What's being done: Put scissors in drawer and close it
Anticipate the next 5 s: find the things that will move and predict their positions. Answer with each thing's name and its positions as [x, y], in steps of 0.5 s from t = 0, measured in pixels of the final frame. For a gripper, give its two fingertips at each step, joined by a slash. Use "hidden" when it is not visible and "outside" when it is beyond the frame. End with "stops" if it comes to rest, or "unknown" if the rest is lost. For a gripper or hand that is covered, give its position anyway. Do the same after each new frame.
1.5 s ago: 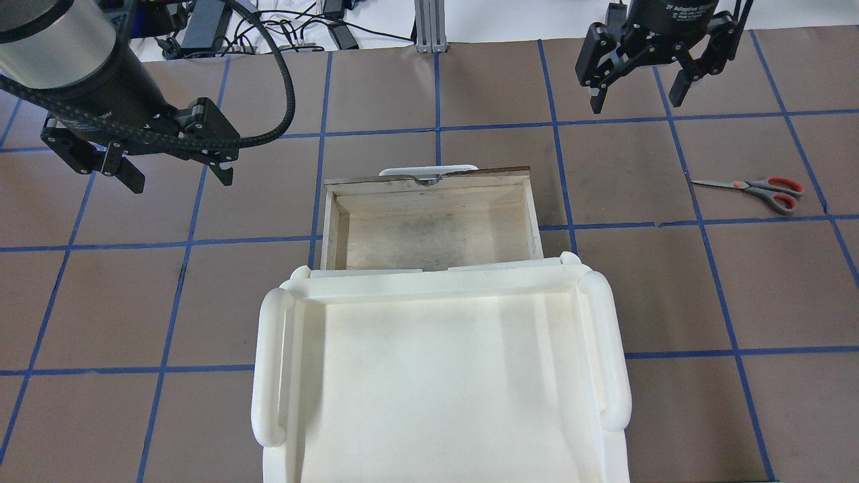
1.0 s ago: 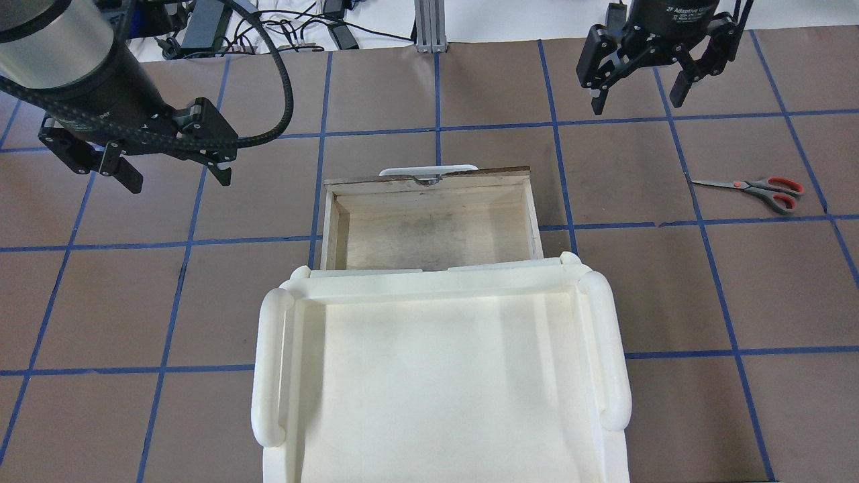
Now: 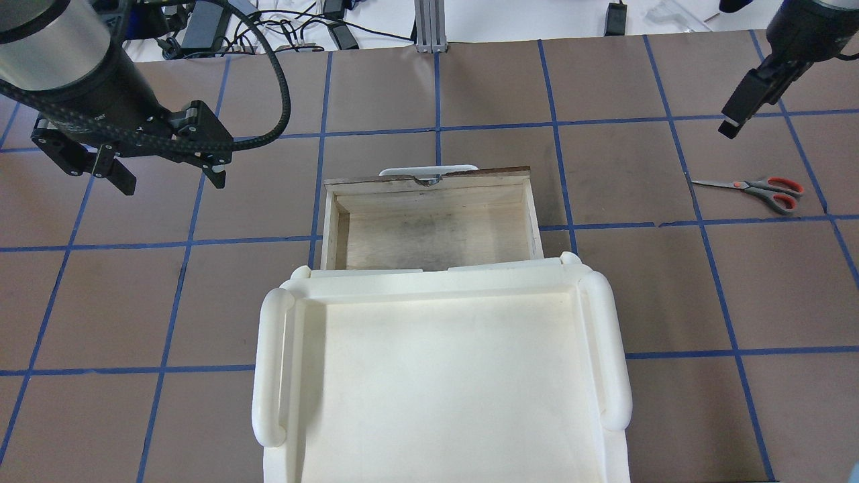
scissors with grey and orange handles: [756, 192] [756, 192] [756, 192] [756, 192] [756, 192] [756, 192] [759, 194] [757, 180] [754, 154] [750, 129] [701, 116]
robot's right gripper: [726, 132]/[765, 101] [782, 164]/[791, 124] [796, 180]/[789, 137] [780, 197]/[768, 155] [770, 204]/[758, 163] [765, 207]/[754, 170] [759, 201]/[753, 182] [757, 198]/[754, 183] [764, 179]/[760, 164] [746, 138]/[745, 121] [691, 119]/[695, 102]

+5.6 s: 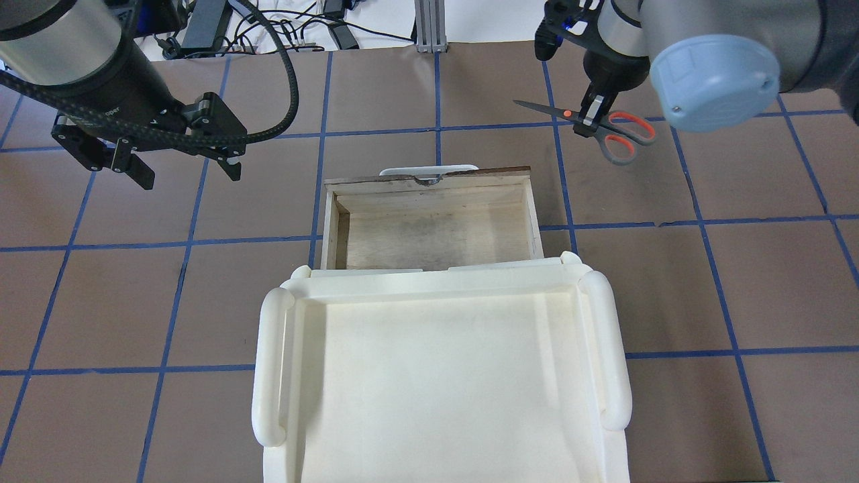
scissors with grey and orange handles: [593, 126] [543, 153] [493, 179] [452, 202] [446, 213] [440, 225] [436, 236] [434, 243] stops
robot's right gripper: [581, 133]/[590, 115] [516, 163]/[520, 143] [475, 195]/[476, 175] [455, 210]/[452, 191] [449, 221]/[446, 203] [445, 233]/[443, 216] [439, 245]/[437, 227] [436, 253]/[434, 235] [434, 257]/[431, 227] [448, 202]/[447, 152] [566, 120]/[579, 70]

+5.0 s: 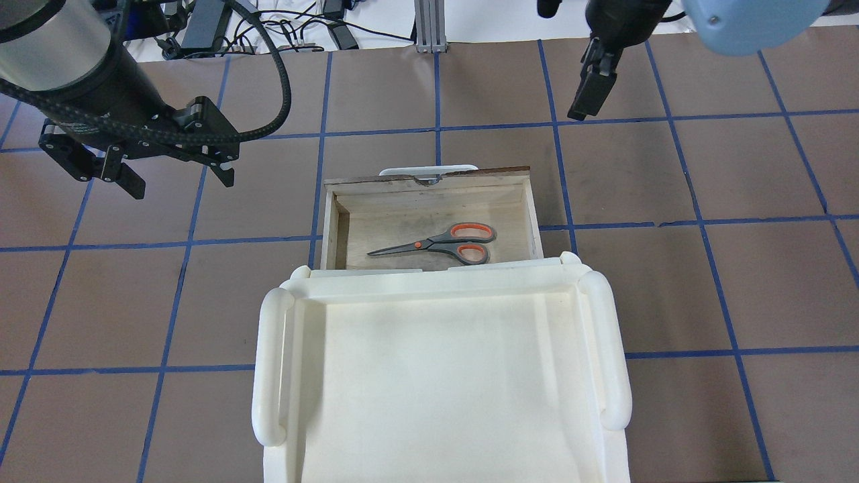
robot's left gripper: [145, 192]/[228, 180] [145, 192]/[227, 180] [145, 192]/[227, 180] [145, 192]/[227, 180] [144, 192]/[227, 180] [144, 192]/[227, 180] [151, 187]/[232, 174] [229, 138]/[296, 117] [342, 134]/[393, 110] [385, 132]/[432, 113] [394, 135]/[441, 130]
robot's right gripper: [572, 118]/[585, 67] [614, 100]/[654, 56] [603, 107]/[664, 85] [614, 123]/[674, 105] [603, 121]/[659, 109] [608, 119]/[669, 111] [606, 114]/[676, 115] [595, 112]/[666, 119] [595, 113]/[665, 120] [600, 114]/[670, 119] [604, 112]/[675, 115]

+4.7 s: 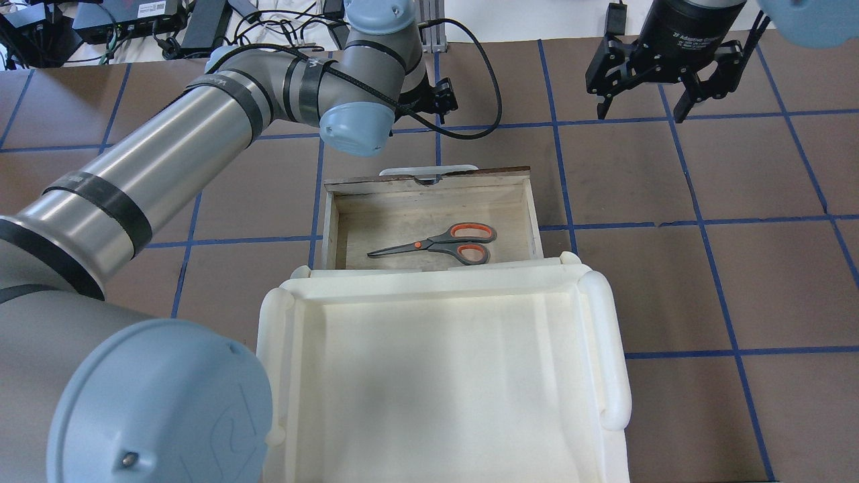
wooden drawer with white handle: [431, 225] [431, 225] [431, 225] [431, 225] [431, 226] [431, 229] [431, 239] [431, 263] [432, 287] [434, 316] [435, 331]
robot's left gripper: [392, 130]/[439, 119] [394, 145]/[440, 142] [400, 159]/[445, 152] [407, 182]/[452, 174] [406, 192]/[452, 186] [406, 192]/[453, 186] [407, 198]/[455, 192] [411, 209]/[461, 200] [405, 232]/[457, 224] [406, 260]/[461, 254] [407, 281]/[464, 277]
robot's right gripper: [603, 114]/[673, 118] [606, 111]/[677, 114] [607, 113]/[679, 115] [611, 114]/[683, 116] [617, 114]/[689, 117] stops

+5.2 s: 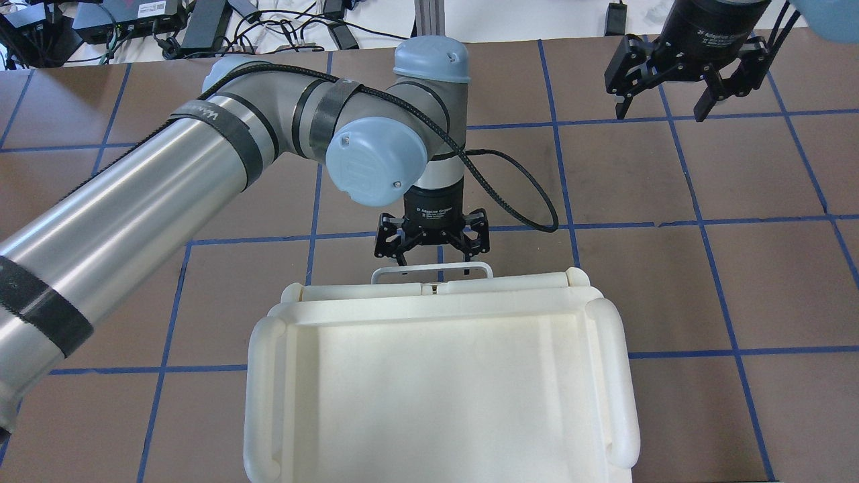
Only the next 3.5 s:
cabinet with white tray top: [442, 401] [440, 376] stops
robot's left gripper: [405, 275]/[463, 271] [418, 233]/[474, 231] [364, 163]/[425, 163] [265, 128]/[337, 123] [230, 141]/[304, 133] [228, 145]/[301, 137] stops

